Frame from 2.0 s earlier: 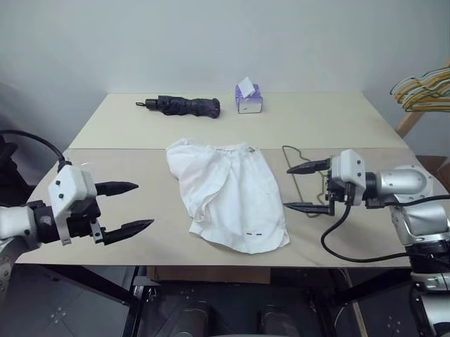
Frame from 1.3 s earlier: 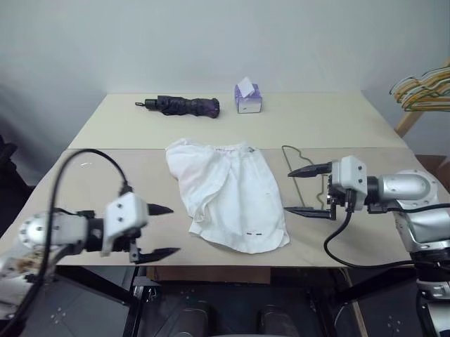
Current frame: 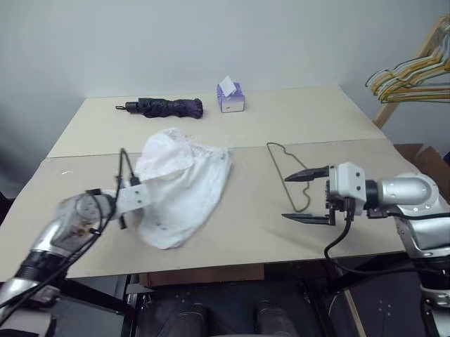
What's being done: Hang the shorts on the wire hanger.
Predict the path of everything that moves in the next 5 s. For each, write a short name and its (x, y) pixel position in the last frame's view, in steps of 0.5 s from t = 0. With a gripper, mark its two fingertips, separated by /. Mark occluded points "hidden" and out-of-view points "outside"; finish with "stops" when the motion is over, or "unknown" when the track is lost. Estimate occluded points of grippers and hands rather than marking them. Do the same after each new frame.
white shorts: (180, 185) (161, 189) (157, 189) (154, 191) (150, 194) (145, 199) (146, 219) (144, 221) (143, 222) (169, 206) (193, 216)
green wire hanger: (296, 175) (298, 175) (300, 175) (298, 175) (293, 175) (289, 173) (288, 173) (282, 173) (278, 172) (276, 171) (266, 171)
left gripper: (149, 199)/(150, 201) (141, 206)/(145, 220) (150, 220)/(159, 247) (155, 221)/(165, 247) (149, 231)/(153, 237) (140, 243)/(141, 245) (150, 272)/(152, 274) (152, 269)/(155, 271) (152, 267)/(154, 269) (144, 230)/(146, 232) (135, 232)/(136, 235)
right gripper: (284, 180)/(281, 215) (280, 183)/(278, 218) (276, 187)/(274, 222) (275, 190)/(273, 226) (271, 187)/(268, 222) (246, 182)/(244, 214) (206, 179)/(212, 201) (194, 184)/(203, 200) (206, 187)/(207, 190) (236, 187)/(237, 190) (250, 234)/(254, 241)

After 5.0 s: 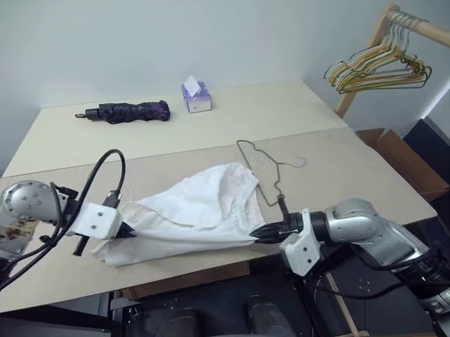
white shorts: (193, 216) (187, 135) (179, 39) (184, 124) (184, 202) (184, 216) (210, 192) (199, 206) (192, 215) (185, 220) (174, 227)
green wire hanger: (266, 171) (268, 170) (273, 168) (265, 170) (257, 172) (264, 173) (283, 177) (276, 175) (273, 170) (275, 151) (266, 147)
left gripper: (135, 232)/(136, 235) (141, 91)/(141, 95) (96, 6)/(98, 9) (118, 127)/(119, 130) (134, 276)/(135, 279) (135, 302)/(138, 312) (140, 223)/(139, 262) (153, 199)/(155, 238) (165, 177)/(173, 213) (180, 162)/(192, 191) (192, 147)/(207, 171)
right gripper: (250, 234)/(254, 241) (233, 84)/(233, 88) (255, 0)/(254, 1) (252, 109)/(253, 115) (244, 216)/(248, 222) (257, 216)/(260, 224) (278, 195)/(276, 225) (280, 191)/(277, 206) (285, 184)/(281, 190) (298, 162)/(297, 167) (301, 153)/(302, 157)

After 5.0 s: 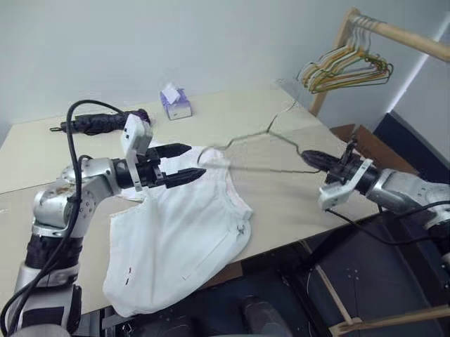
white shorts: (174, 227) (165, 235) (162, 238) (161, 238) (173, 231) (190, 219) (190, 219) (192, 218) (195, 216) (199, 214) (202, 213)
green wire hanger: (266, 147) (245, 159) (243, 158) (235, 163) (233, 174) (239, 183) (236, 181) (273, 173) (288, 179) (296, 184) (305, 185)
left gripper: (192, 147)/(207, 171) (209, 173)/(215, 199) (207, 187)/(207, 192) (197, 189)/(197, 192) (191, 193)/(192, 196) (193, 195)/(193, 199) (193, 199)/(193, 202) (170, 161)/(181, 192) (172, 165)/(184, 196) (179, 171)/(189, 204) (182, 176)/(191, 211)
right gripper: (301, 153)/(302, 157) (285, 154)/(285, 158) (284, 152)/(285, 155) (280, 157)/(279, 172) (278, 168)/(276, 189) (269, 181)/(266, 199) (266, 197)/(266, 201) (296, 207)/(295, 211) (300, 213)/(300, 216) (301, 217)/(301, 220) (304, 217)/(305, 220)

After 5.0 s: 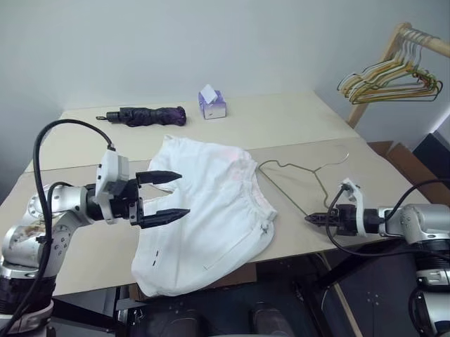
white shorts: (202, 213) (202, 213) (202, 213) (206, 209) (209, 206) (210, 202) (204, 213) (202, 217) (200, 220) stops
green wire hanger: (305, 185) (300, 185) (284, 181) (280, 170) (277, 159) (263, 146) (227, 160) (220, 167) (219, 165) (214, 159) (214, 150)
left gripper: (182, 176)/(191, 211) (180, 171)/(189, 206) (181, 172)/(191, 206) (181, 173)/(191, 207) (182, 172)/(191, 207) (175, 162)/(184, 197) (154, 134)/(159, 172) (178, 162)/(174, 188) (176, 180)/(177, 183) (174, 184)/(175, 187) (180, 183)/(181, 186)
right gripper: (304, 217)/(305, 220) (301, 219)/(302, 222) (285, 213)/(285, 216) (282, 202)/(283, 204) (278, 191)/(279, 194) (271, 179)/(272, 182) (254, 184)/(253, 187) (250, 189)/(249, 192) (259, 184)/(256, 192) (285, 163)/(276, 188) (277, 188)/(264, 209)

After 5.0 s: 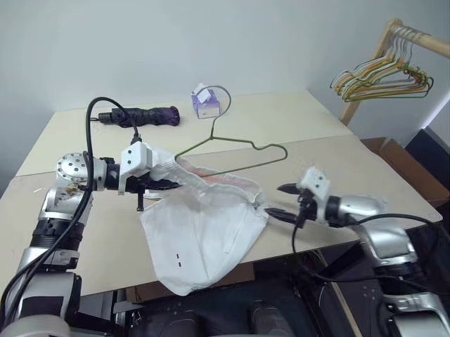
white shorts: (200, 222) (201, 222) (202, 223) (204, 224) (210, 225) (212, 224) (213, 224) (212, 224) (211, 224) (215, 220) (223, 212)
green wire hanger: (214, 150) (214, 153) (203, 169) (198, 180) (206, 190) (215, 181) (220, 176) (217, 177) (215, 179) (214, 177) (214, 172)
left gripper: (180, 183)/(181, 186) (179, 187)/(179, 190) (167, 194)/(167, 197) (162, 199)/(162, 201) (167, 204)/(168, 207) (177, 196)/(177, 199) (182, 192)/(182, 194) (180, 192)/(180, 194) stops
right gripper: (277, 188)/(264, 209) (250, 190)/(243, 199) (258, 189)/(253, 197) (262, 188)/(258, 195) (258, 185)/(252, 196) (275, 167)/(266, 184) (284, 158)/(275, 177) (280, 176)/(274, 185) (276, 184)/(275, 187) (277, 180)/(275, 186) (278, 172)/(273, 183)

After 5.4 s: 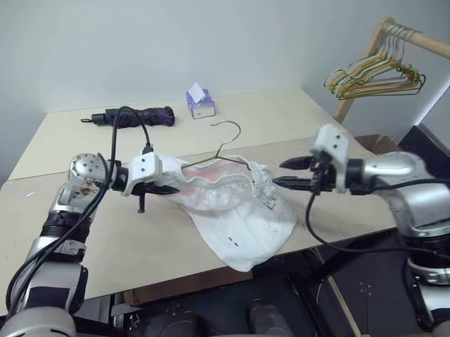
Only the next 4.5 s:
white shorts: (229, 205) (229, 206) (229, 206) (237, 206) (249, 204) (279, 196) (351, 173) (378, 170) (380, 180) (379, 181)
green wire hanger: (215, 167) (222, 162) (226, 162) (245, 159) (275, 152) (330, 145) (419, 120) hidden hidden hidden
left gripper: (179, 188)/(179, 191) (185, 183)/(185, 185) (187, 182)/(188, 185) (184, 166)/(189, 175) (179, 138)/(192, 160) (193, 114)/(212, 143) (211, 91)/(229, 121) (214, 84)/(231, 114) (210, 86)/(229, 117) (205, 94)/(226, 123)
right gripper: (279, 166)/(271, 180) (273, 151)/(268, 178) (269, 163)/(266, 179) (279, 176)/(277, 184) (297, 186)/(296, 191) (328, 186)/(327, 189) (397, 139)/(395, 142) (432, 118)/(431, 121) (434, 130)/(433, 133) (419, 142)/(417, 146)

